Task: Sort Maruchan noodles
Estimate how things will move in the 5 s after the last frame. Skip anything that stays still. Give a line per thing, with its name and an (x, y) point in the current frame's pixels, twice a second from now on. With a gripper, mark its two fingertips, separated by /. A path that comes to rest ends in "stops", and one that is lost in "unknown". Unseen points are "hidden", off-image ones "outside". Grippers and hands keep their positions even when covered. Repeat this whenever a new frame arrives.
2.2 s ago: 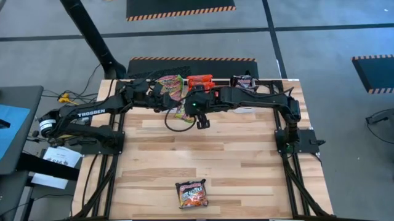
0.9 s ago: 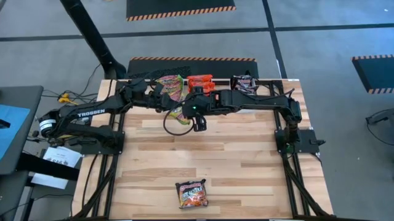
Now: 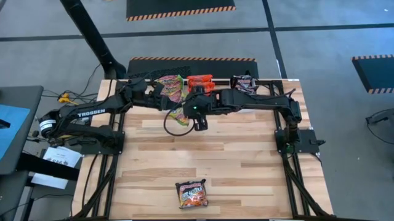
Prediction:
green and pink noodle packet: (180, 113) (180, 99) (175, 93) (170, 90) (171, 95) (171, 97) stops
robot's left gripper: (181, 106)/(181, 105) (178, 95)/(179, 96) (161, 75)/(163, 78) (161, 74)/(163, 78) (166, 84)/(167, 87) (168, 90)/(169, 94) (169, 90)/(170, 95) (170, 82)/(172, 88) (169, 84)/(172, 90) (170, 84)/(172, 90) (168, 79)/(171, 85)
robot's right gripper: (189, 110)/(189, 105) (196, 99)/(196, 91) (200, 94)/(201, 86) stops

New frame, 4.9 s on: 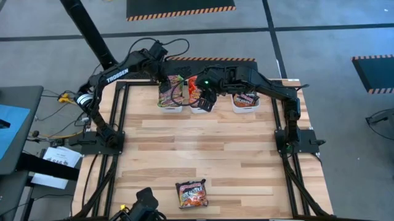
robot's left gripper: (168, 78)/(171, 85) (172, 85)/(175, 90) (170, 85)/(172, 88) (163, 92)/(165, 98) (156, 103)/(157, 110) (155, 111)/(155, 119) stops
robot's right gripper: (201, 93)/(204, 86) (208, 96)/(211, 89) (218, 96)/(221, 89) (227, 111)/(230, 104) (220, 137)/(222, 131) (206, 170)/(207, 161) (193, 192)/(191, 181) (188, 195)/(185, 184) (189, 197)/(187, 187) (195, 196)/(193, 185) (196, 185)/(196, 182)

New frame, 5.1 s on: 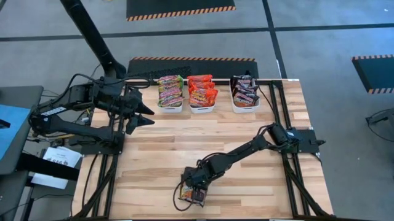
black noodle packet: (193, 190) (201, 189) (211, 180) (222, 171) (226, 163) (227, 157) (231, 155) (234, 143) (239, 122) (246, 100) (247, 93)
robot's left gripper: (154, 114)/(154, 122) (154, 114)/(154, 122) (152, 114)/(153, 122) (152, 114)/(153, 122) (151, 115)/(152, 123) (153, 115)/(153, 123) (156, 118)/(157, 126) (161, 121)/(161, 129) (162, 116)/(163, 124) (162, 112)/(163, 119) (161, 104)/(163, 111)
robot's right gripper: (197, 184)/(197, 183) (202, 183)/(202, 183) (218, 172)/(218, 171) (228, 160)/(228, 159) (227, 158)/(227, 157) (226, 152)/(226, 152) (232, 150)/(232, 150) (236, 141)/(236, 141) (239, 115)/(239, 115) (247, 92)/(247, 92) (249, 83)/(249, 82)

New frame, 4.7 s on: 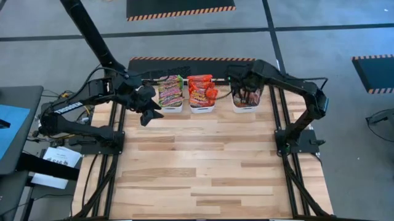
robot's left gripper: (161, 109)/(163, 116) (160, 101)/(163, 107) (160, 98)/(163, 104) stops
robot's right gripper: (250, 87)/(250, 87) (248, 83)/(248, 83) (248, 87)/(248, 87) (248, 90)/(248, 88) (250, 92)/(251, 87) (247, 103)/(248, 99) (247, 104)/(249, 101) (245, 107)/(247, 103) (244, 96)/(246, 93) (250, 97)/(252, 94) (253, 95)/(255, 92)

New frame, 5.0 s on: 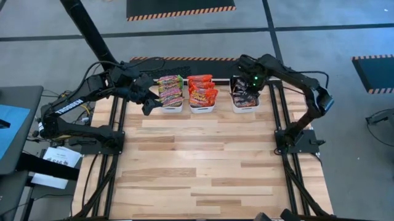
robot's left gripper: (159, 98)/(163, 104) (163, 101)/(165, 109) (156, 114)/(156, 122) (146, 116)/(145, 124) (152, 121)/(151, 129) (155, 124)/(155, 131) stops
robot's right gripper: (253, 95)/(255, 92) (251, 90)/(255, 87) (242, 88)/(245, 85) (235, 103)/(237, 99) (233, 115)/(234, 110) (247, 101)/(247, 96) (279, 95)/(279, 91) (260, 114)/(260, 109) (253, 120)/(253, 116) (248, 127)/(248, 123) (247, 130)/(247, 126)

